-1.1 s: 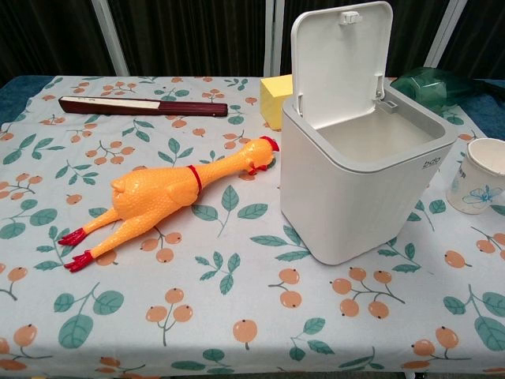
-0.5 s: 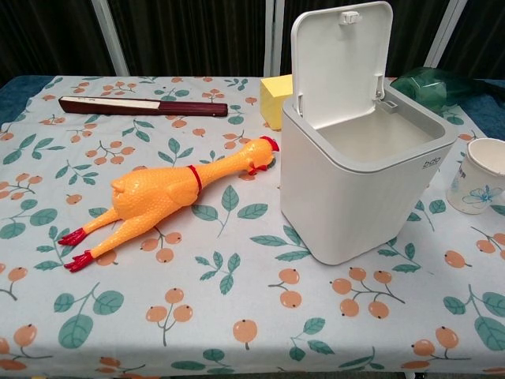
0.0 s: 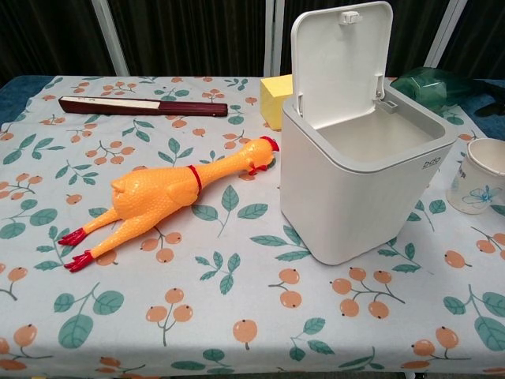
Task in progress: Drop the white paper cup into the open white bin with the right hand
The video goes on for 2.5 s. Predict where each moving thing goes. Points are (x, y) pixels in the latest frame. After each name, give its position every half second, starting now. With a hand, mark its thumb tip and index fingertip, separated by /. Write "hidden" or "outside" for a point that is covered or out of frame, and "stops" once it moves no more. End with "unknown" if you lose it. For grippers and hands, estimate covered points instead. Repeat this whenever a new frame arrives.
white paper cup with blue flowers: (481, 176) (479, 176) (479, 137) (482, 74) (432, 75) (354, 172)
right black robot hand: (503, 193)/(475, 113) (488, 196)/(455, 125) (489, 162)/(462, 91) (499, 103)/(477, 28) (440, 116)/(380, 19) (464, 119)/(503, 32)

